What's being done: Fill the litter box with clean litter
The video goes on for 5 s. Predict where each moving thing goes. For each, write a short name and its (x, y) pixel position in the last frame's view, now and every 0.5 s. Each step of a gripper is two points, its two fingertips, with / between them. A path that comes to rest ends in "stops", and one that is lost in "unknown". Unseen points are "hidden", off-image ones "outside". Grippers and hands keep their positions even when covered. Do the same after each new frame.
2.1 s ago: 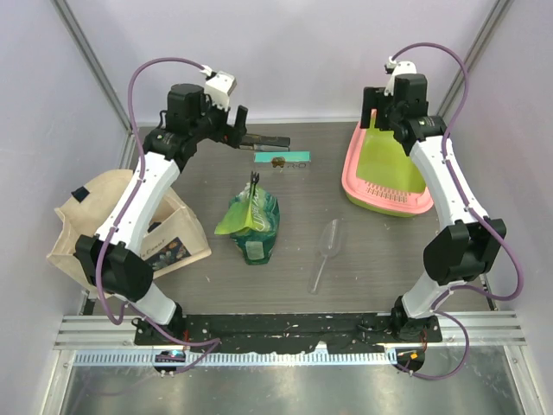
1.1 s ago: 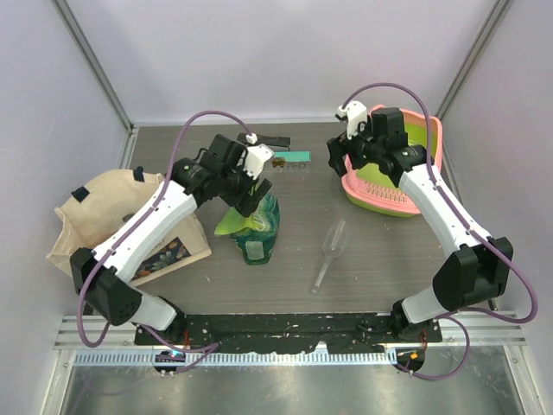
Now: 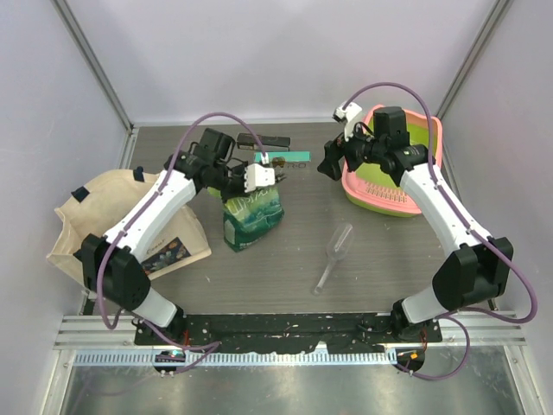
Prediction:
green litter bag: (251, 213) (257, 196) stops
black bag clip: (273, 180) (279, 181) (279, 181) (279, 180) (287, 178) (331, 182) (383, 255) (382, 270) stops
robot's left gripper: (251, 195)/(251, 195) (256, 176)/(257, 181) (235, 139)/(253, 162) (220, 152)/(242, 170) (222, 155)/(244, 172) (226, 154)/(249, 169) (227, 156)/(250, 169) (211, 145)/(240, 150) (216, 152)/(239, 150) (237, 166)/(244, 163) (242, 171)/(242, 171)
robot's right gripper: (319, 168)/(337, 150) (309, 181)/(316, 159) (287, 181)/(289, 156) (283, 187)/(282, 173) (282, 176)/(283, 173) (338, 183)/(340, 180) (384, 255)/(385, 252) (380, 269)/(386, 252) (330, 200)/(338, 185) (304, 171)/(316, 166) (297, 156)/(311, 154)

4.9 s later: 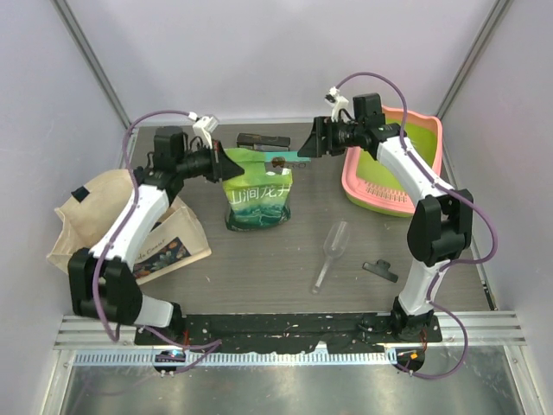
green litter bag: (257, 192) (252, 203) (251, 203) (251, 203) (250, 206) (250, 207) (250, 207) (250, 207) (250, 207) (255, 194) (266, 187)
robot's left gripper: (243, 169)/(243, 169) (243, 180)/(243, 180) (243, 181)/(244, 181) (243, 181)/(243, 181) (240, 160)/(251, 172) (251, 165)/(255, 171) (250, 164)/(250, 164) (242, 161)/(249, 172) (246, 179)/(246, 179) (245, 160)/(245, 160) (256, 157)/(256, 157)
robot's right gripper: (298, 155)/(312, 153) (280, 166)/(294, 164) (273, 161)/(283, 159) (272, 170)/(278, 169) (277, 171)/(277, 171) (287, 152)/(287, 152) (275, 150)/(285, 146) (264, 170)/(273, 166) (268, 174)/(276, 171) (279, 166)/(279, 166) (291, 151)/(302, 147)

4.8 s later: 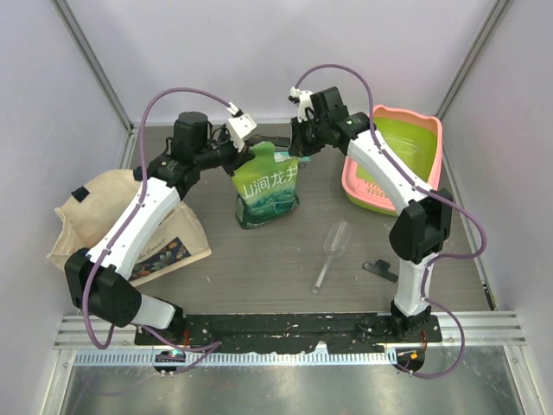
robot's left gripper: (253, 153)/(253, 153) (256, 160)/(256, 160) (256, 161)/(256, 161) (256, 163)/(257, 163) (257, 164)/(257, 164) (254, 136)/(263, 149) (299, 151)/(305, 169) (339, 211)/(345, 222) (327, 218)/(336, 227) (324, 236)/(330, 241) (330, 241)/(331, 241)
robot's right gripper: (293, 153)/(293, 153) (286, 148)/(304, 140) (282, 170)/(298, 160) (297, 168)/(318, 158) (301, 159)/(322, 152) (335, 203)/(345, 183) (360, 200)/(376, 186) (401, 158)/(435, 153) (405, 171)/(441, 168) (402, 178)/(436, 177) (399, 184)/(433, 184)

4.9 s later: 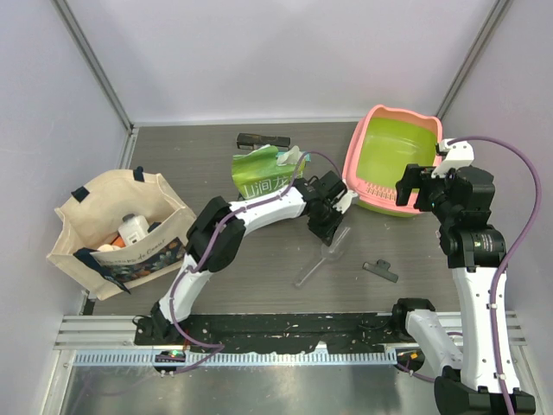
clear plastic scoop: (327, 254) (329, 195) (331, 136) (325, 127) (309, 124) (297, 144) (305, 168) (312, 159) (315, 140) stops
robot's left gripper: (329, 242)/(329, 243) (331, 132)/(331, 132) (326, 124)/(327, 124) (320, 119)/(320, 119) (280, 115)/(293, 114) (264, 112)/(271, 141) (298, 138)/(296, 151) (292, 144)/(292, 145) (298, 119)/(298, 120) (310, 133)/(310, 134) (315, 132)/(315, 133)
robot's right gripper: (399, 184)/(433, 184) (376, 183)/(405, 178) (328, 183)/(346, 170) (316, 175)/(333, 163) (316, 169)/(321, 164) (318, 188)/(321, 182) (319, 200)/(320, 193) (328, 183)/(343, 161) (352, 116)/(363, 113) (349, 112)/(354, 111) (341, 120)/(345, 118)

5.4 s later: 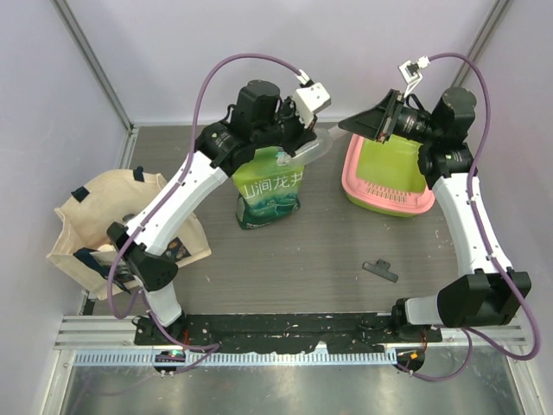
clear plastic scoop: (314, 145) (323, 112) (304, 125) (300, 140) (299, 151) (298, 156) hidden hidden hidden hidden (292, 161)
robot's left gripper: (315, 134)/(316, 135) (264, 107)/(281, 130) (252, 141)/(264, 158) (260, 157)/(263, 162) (264, 162)/(264, 162) (267, 160)/(267, 160) (269, 157)/(270, 157) (271, 156)/(271, 156) (269, 161)/(269, 161) (269, 166)/(269, 166) (266, 156)/(266, 157)
robot's right gripper: (340, 124)/(341, 124) (341, 95)/(345, 93) (311, 113)/(315, 111) (302, 127)/(306, 123) (296, 139)/(300, 134) (296, 142)/(302, 140) (289, 155)/(296, 154) (283, 163)/(290, 161) (281, 164)/(287, 164) (284, 165)/(288, 167) (304, 150)/(306, 154)

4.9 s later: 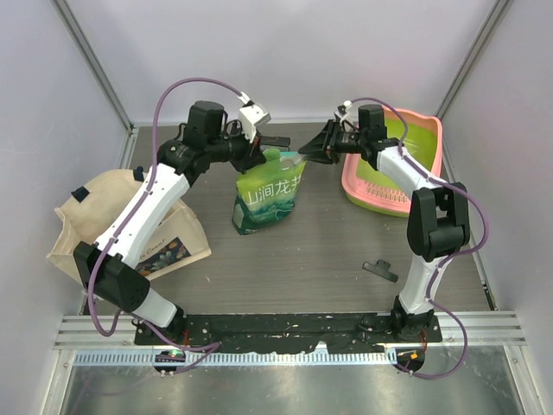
clear plastic scoop: (290, 163) (298, 157) (303, 154) (306, 152) (310, 149) (311, 147) (313, 144) (317, 139) (349, 133) (389, 138) (401, 150)
robot's left gripper: (266, 158)/(266, 158) (273, 137)/(273, 137) (279, 120)/(284, 130) (276, 123)/(283, 136) (275, 122)/(282, 135) (275, 122)/(282, 135) (275, 122)/(281, 134) (275, 122)/(281, 134) (278, 121)/(285, 133) (282, 121)/(289, 133) (284, 121)/(291, 136)
robot's right gripper: (300, 152)/(303, 157) (314, 142)/(316, 147) (319, 138)/(320, 143) (324, 134)/(324, 139) (331, 131)/(332, 136) (335, 130)/(335, 135) (337, 127)/(338, 132) (342, 124)/(341, 129) (369, 119)/(369, 124) (429, 124)/(429, 129) (433, 149)/(435, 153)

